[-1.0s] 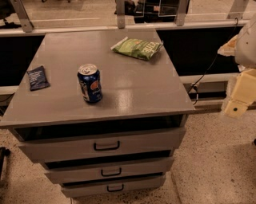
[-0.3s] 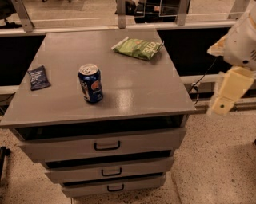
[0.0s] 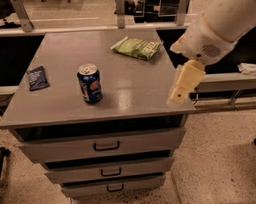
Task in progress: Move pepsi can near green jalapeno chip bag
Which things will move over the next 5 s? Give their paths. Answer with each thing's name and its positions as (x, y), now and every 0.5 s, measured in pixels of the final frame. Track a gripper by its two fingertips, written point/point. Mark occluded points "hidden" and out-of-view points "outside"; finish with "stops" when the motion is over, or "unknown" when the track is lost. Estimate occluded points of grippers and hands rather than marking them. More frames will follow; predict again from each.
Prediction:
blue pepsi can: (90, 84) (90, 84) (90, 84) (90, 84) (90, 84) (90, 84) (93, 81) (97, 76) (103, 71) (105, 69) (123, 60)
robot gripper: (172, 105)/(171, 49) (130, 94)/(129, 46) (112, 93)/(112, 49) (106, 94)/(106, 51) (99, 96)/(99, 56) (91, 97)/(93, 63) (88, 92)/(93, 66) (90, 84)/(97, 65) (96, 78)/(103, 60) (98, 77)/(106, 58) (115, 68)/(124, 50)

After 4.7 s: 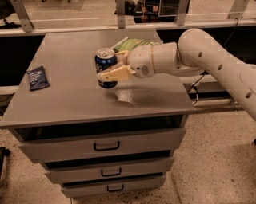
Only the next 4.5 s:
blue pepsi can: (106, 68) (131, 56) (155, 43) (171, 36) (172, 39) (167, 43) (163, 47) stops
robot gripper: (99, 76)/(107, 57) (122, 63)/(132, 46) (146, 50)/(156, 35) (161, 42)/(173, 28) (162, 45)/(173, 32) (158, 48)/(168, 36) (154, 51)/(164, 40) (152, 53)/(165, 39) (152, 57)/(174, 38) (159, 59)/(186, 35)

